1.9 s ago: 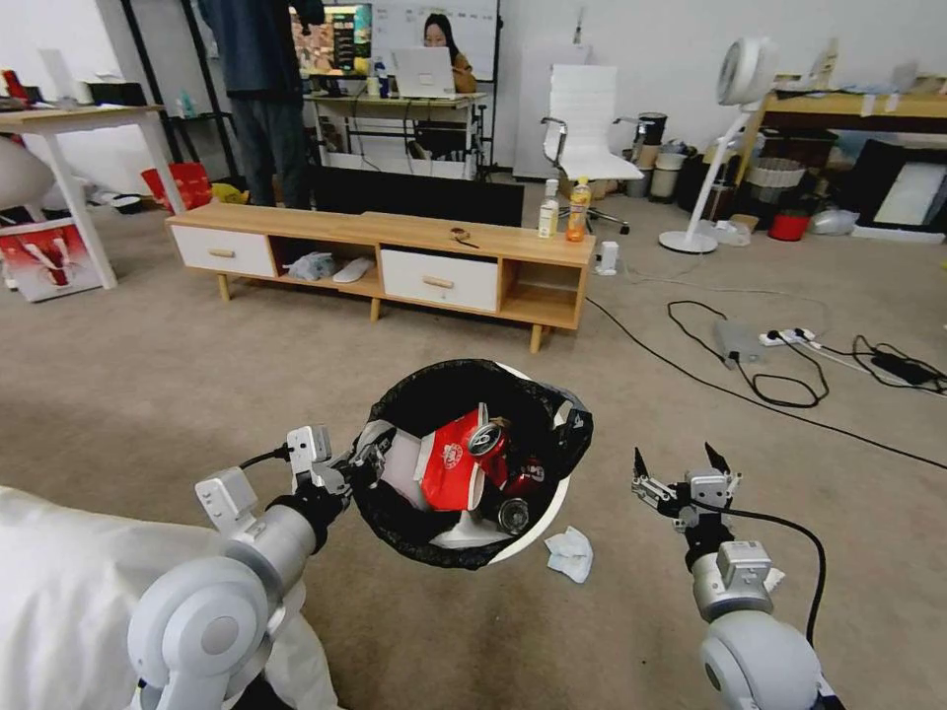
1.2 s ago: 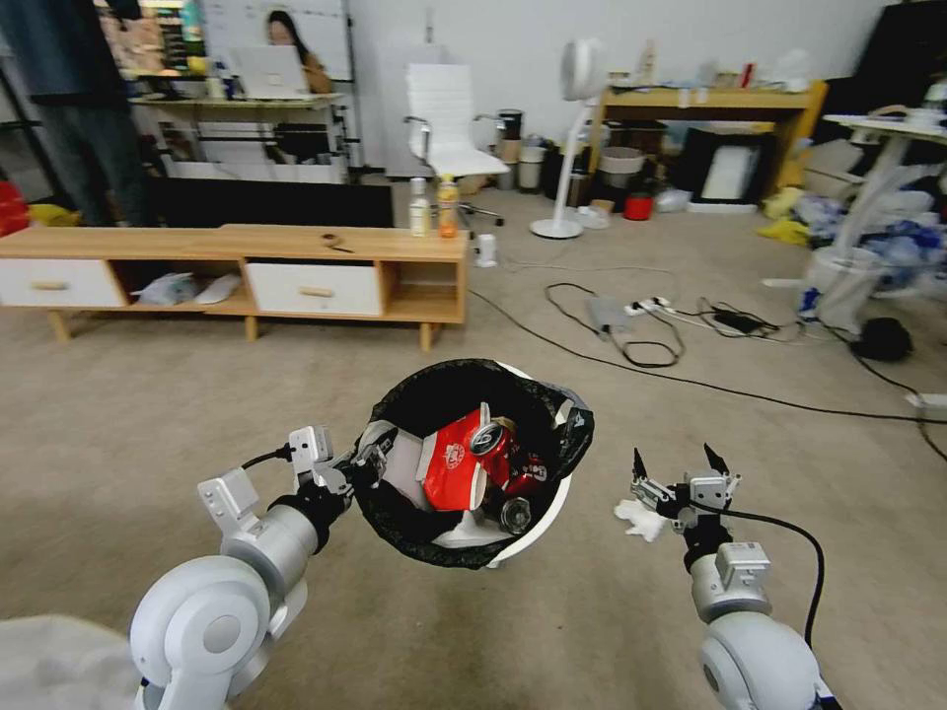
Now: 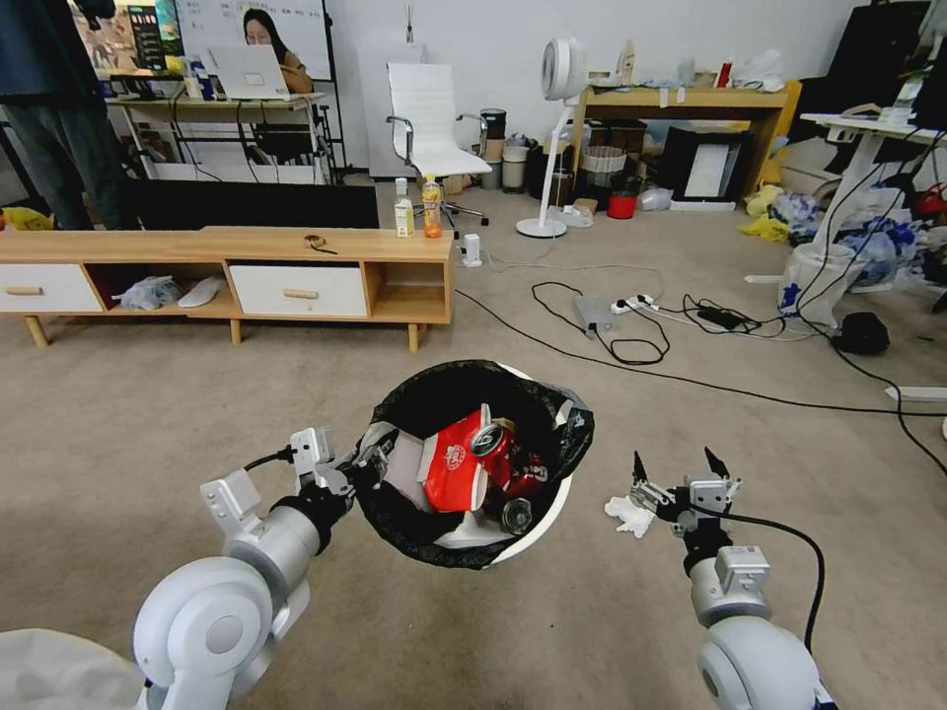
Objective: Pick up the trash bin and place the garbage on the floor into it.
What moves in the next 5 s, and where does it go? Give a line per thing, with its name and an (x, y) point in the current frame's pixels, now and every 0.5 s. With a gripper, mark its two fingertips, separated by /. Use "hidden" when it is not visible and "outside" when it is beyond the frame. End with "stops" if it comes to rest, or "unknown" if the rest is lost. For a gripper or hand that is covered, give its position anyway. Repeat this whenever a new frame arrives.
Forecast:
white trash bin with black liner: (476, 464) (476, 466) (473, 461) (472, 463) (471, 463) (473, 466) (478, 474) (483, 484) stops
light blue face mask: hidden (475, 575) (476, 667) (475, 661) (475, 661) (475, 661) (475, 661) (475, 661) (474, 659) (477, 654) (484, 642)
crumpled white tissue: (629, 515) (638, 540) (673, 626) (670, 621) hidden (670, 621) stops
robot's left gripper: (390, 436)/(394, 435) (390, 437)/(394, 436) (389, 436)/(393, 435) (386, 435)/(390, 434) (388, 435)/(391, 434) (390, 438)/(393, 437) (396, 447)/(399, 446) (397, 456)/(401, 455) stops
robot's right gripper: (707, 455)/(637, 458) (709, 454)/(639, 457) (708, 452)/(638, 454) (670, 499)/(608, 513) (601, 563)/(551, 593) (554, 604)/(517, 649) (532, 630)/(496, 677) (513, 638)/(477, 683) (485, 642)/(447, 680) (500, 645)/(462, 680) (504, 651)/(474, 679)

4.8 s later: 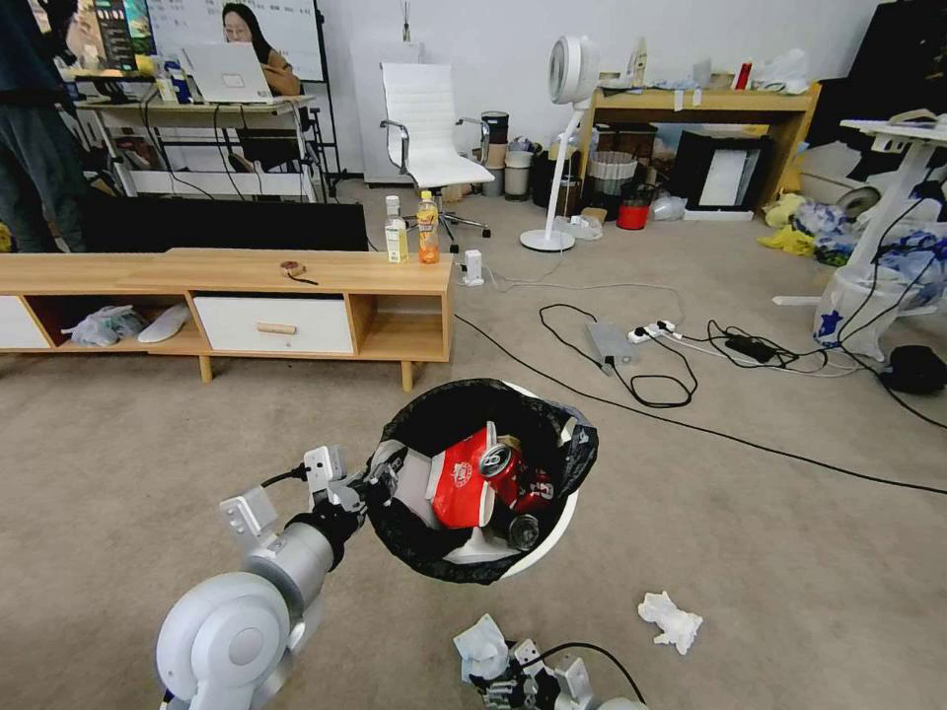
white trash bin with black liner: (482, 482) (482, 481) (481, 479) (477, 481) (471, 481) (469, 485) (471, 492) (479, 504) (485, 511) (491, 518) (493, 522)
light blue face mask: (482, 649) (487, 630) (491, 611) hidden (615, 451) (619, 378) (542, 352) (472, 433) (475, 446) (477, 458) (475, 509)
robot's left gripper: (399, 454)/(403, 453) (399, 454)/(403, 453) (399, 453)/(402, 452) (397, 455)/(400, 454) (388, 452)/(391, 451) (387, 455)/(391, 454) (392, 465)/(395, 464) (401, 476)/(404, 475) (408, 478)/(411, 477) stops
robot's right gripper: (509, 647)/(472, 682) (496, 653)/(478, 670) (500, 625)/(500, 626) (559, 525)/(559, 525) (634, 473)/(634, 473) (634, 370)/(634, 370) (538, 377)/(537, 377) (475, 461)/(475, 461) (465, 489)/(464, 489) (473, 476)/(462, 492) (507, 476)/(468, 507)

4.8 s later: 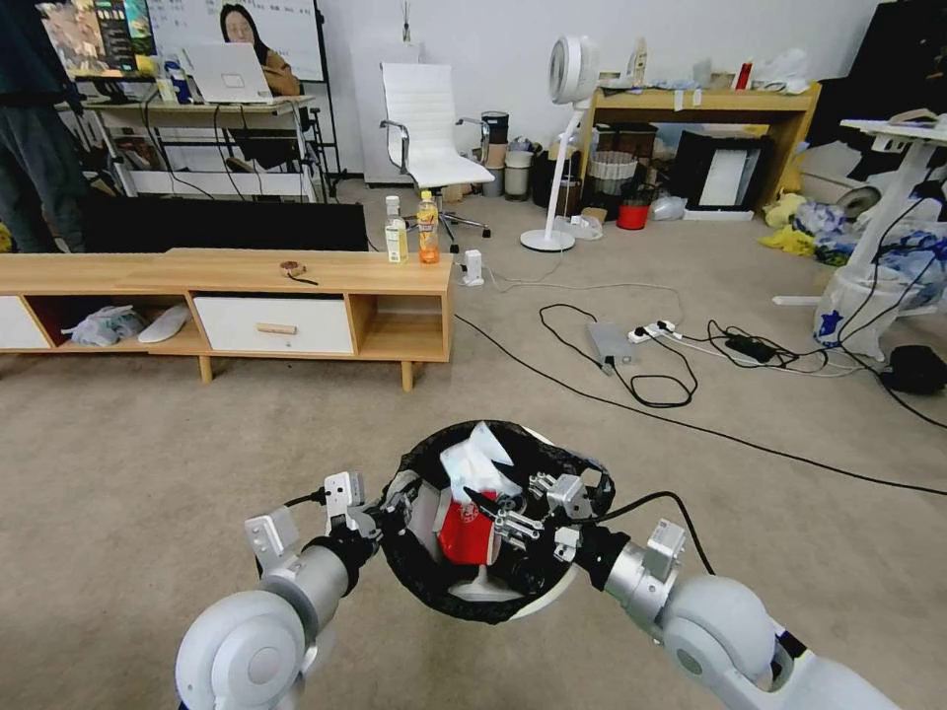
white trash bin with black liner: (494, 522) (494, 523) (485, 514) (475, 505) (469, 500) (464, 496) (461, 496) (464, 500) stops
light blue face mask: (478, 466) (473, 516) (462, 524) (453, 525) (448, 521) (442, 518) (439, 517) (440, 521) stops
robot's left gripper: (412, 484)/(416, 483) (412, 482)/(415, 481) (405, 477)/(409, 476) (396, 475)/(400, 473) (391, 473)/(394, 472) stops
robot's right gripper: (498, 467)/(469, 496) (524, 485)/(474, 517) (534, 443)/(481, 476) (627, 331)/(564, 358) (672, 310)/(606, 332) (709, 428)/(650, 441) (692, 548)/(641, 561) (704, 599)/(652, 608) (714, 613)/(663, 619) (717, 626)/(669, 630) (686, 632)/(668, 634)

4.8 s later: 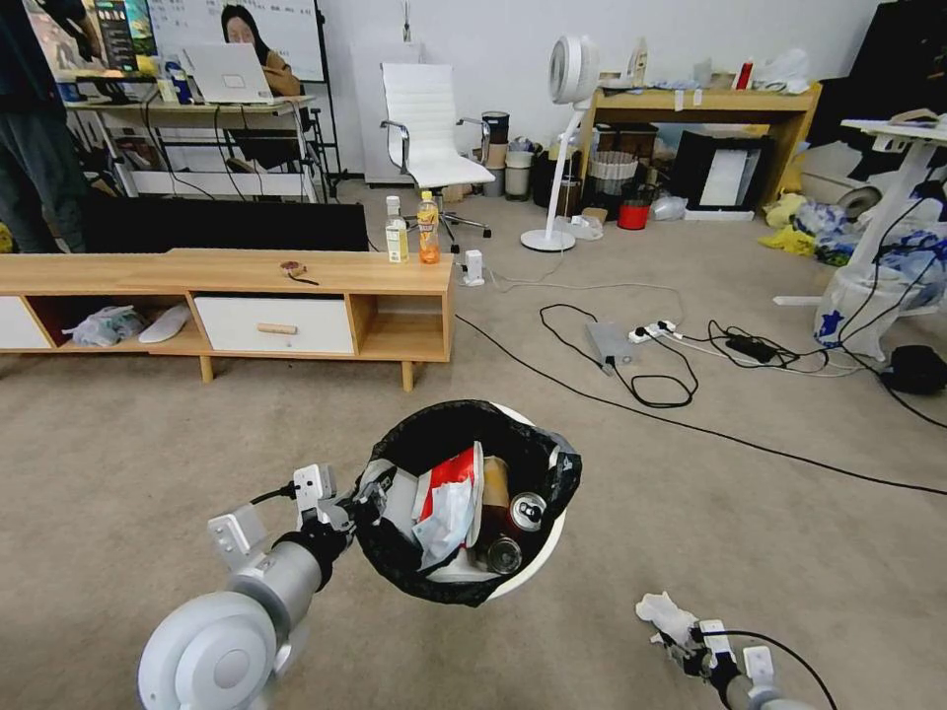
white trash bin with black liner: (468, 503) (468, 501) (468, 503) (466, 503) (466, 505) (468, 509) (473, 512) (478, 518) stops
light blue face mask: (444, 524) (445, 522) (445, 524) (443, 525) (443, 527) (444, 531) (451, 532) (456, 538) stops
crumpled white tissue: (667, 620) (661, 620) (661, 611) (686, 525) (695, 421) (620, 340) (505, 439) (471, 490) (477, 488) (480, 505) (478, 533)
robot's left gripper: (388, 474)/(392, 473) (389, 473)/(393, 472) (389, 473)/(393, 472) (388, 473)/(392, 472) (387, 475)/(390, 474) (389, 480)/(393, 479) (397, 484)/(401, 483) stops
robot's right gripper: (694, 635)/(664, 638) (681, 634)/(679, 634) (679, 625)/(679, 625) (693, 568)/(693, 568) (737, 430)/(737, 430) (644, 364)/(644, 364) (542, 451)/(542, 452) (511, 492)/(511, 493) (516, 492)/(516, 492) (522, 482)/(521, 485) (544, 458)/(520, 492)

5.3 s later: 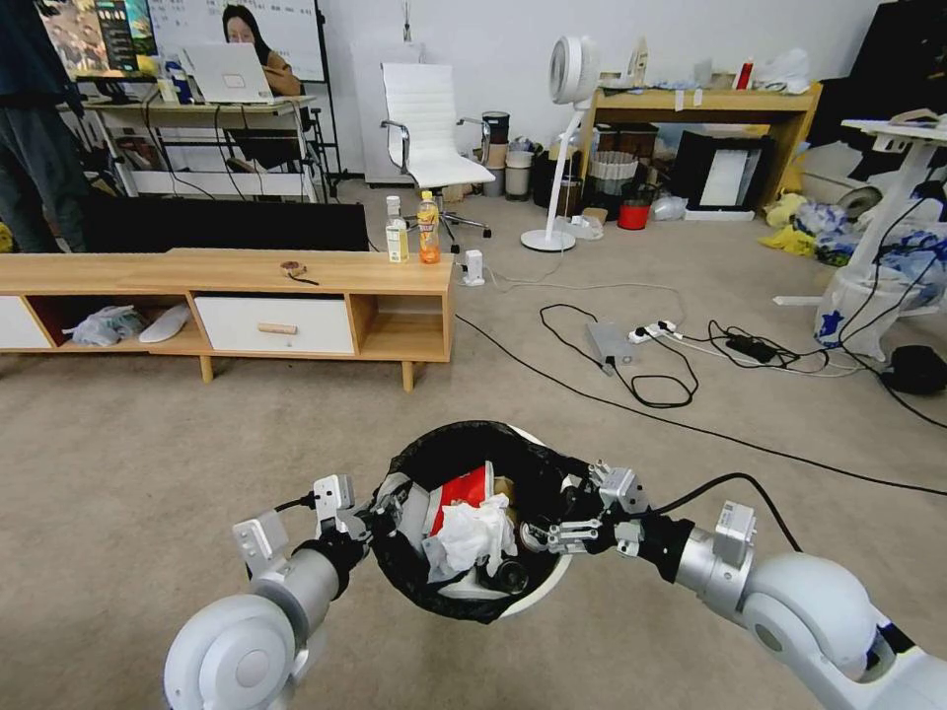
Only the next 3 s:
white trash bin with black liner: (479, 522) (476, 512) (472, 502) (471, 499) (467, 501) (465, 512) (469, 530)
light blue face mask: (453, 543) (450, 535) (448, 527) (448, 525) (443, 528) (442, 539) (445, 554)
crumpled white tissue: (476, 534) (473, 524) (470, 514) (470, 510) (465, 512) (464, 523) (468, 539)
robot's left gripper: (403, 486)/(407, 485) (396, 480)/(400, 479) (391, 472)/(395, 470) (392, 472)/(396, 471) (386, 473)/(390, 471) (385, 496)/(389, 495) (393, 511)/(397, 509)
robot's right gripper: (553, 463)/(517, 514) (588, 390)/(536, 447) (754, 285)/(668, 323) (791, 411)/(708, 411) (795, 469)/(715, 466) (775, 520)/(699, 511) (758, 546)/(685, 537)

